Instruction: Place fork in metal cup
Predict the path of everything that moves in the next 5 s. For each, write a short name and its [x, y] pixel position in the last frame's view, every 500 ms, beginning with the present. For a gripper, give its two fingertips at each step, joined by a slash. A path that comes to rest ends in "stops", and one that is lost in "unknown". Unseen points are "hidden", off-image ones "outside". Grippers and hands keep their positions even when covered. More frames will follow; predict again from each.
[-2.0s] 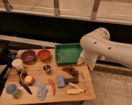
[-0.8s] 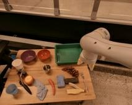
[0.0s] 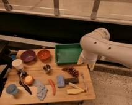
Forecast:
robot's right gripper: [80, 62]/[94, 68] [80, 63]/[94, 69] [85, 68]/[99, 74] [86, 70]/[99, 76] [85, 71]/[98, 77] [85, 72]/[97, 78] [84, 74]/[95, 81] [84, 75]/[95, 81] [81, 75]/[92, 81] [81, 76]/[92, 81] [82, 76]/[93, 81]

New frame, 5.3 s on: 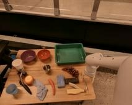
metal fork: [85, 82] [85, 82] [85, 82] [85, 81] [85, 81] [84, 77] [81, 69] [75, 64] [67, 62] [65, 62] [56, 60]
robot's right gripper: [83, 77]/[94, 82] [82, 78]/[93, 83] [82, 79]/[93, 84] [86, 81]/[88, 82] [86, 81]/[87, 82] [86, 80]/[87, 80] [84, 69]/[85, 70] [75, 61]/[76, 62] [68, 61]/[69, 61] [67, 60]/[68, 60] [58, 58]/[59, 58]

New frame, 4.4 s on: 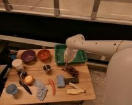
metal fork: [67, 62] [58, 61] [49, 59] [47, 60] [47, 60] [47, 61] [47, 62] [48, 63] [48, 64] [47, 64] [47, 64]
robot's right gripper: [68, 61]/[69, 61] [59, 58]/[60, 58] [50, 58]/[51, 58] [49, 58]/[50, 58] [48, 60]/[48, 60] [48, 59]/[49, 59] [49, 60]/[50, 60] [49, 62]/[50, 62] [49, 63]/[50, 63] [48, 64]/[49, 64] [48, 64]/[48, 64]

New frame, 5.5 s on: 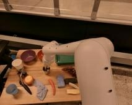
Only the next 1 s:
robot's right gripper: [46, 66]/[50, 66] [42, 63]/[53, 63] [40, 64]/[54, 64]

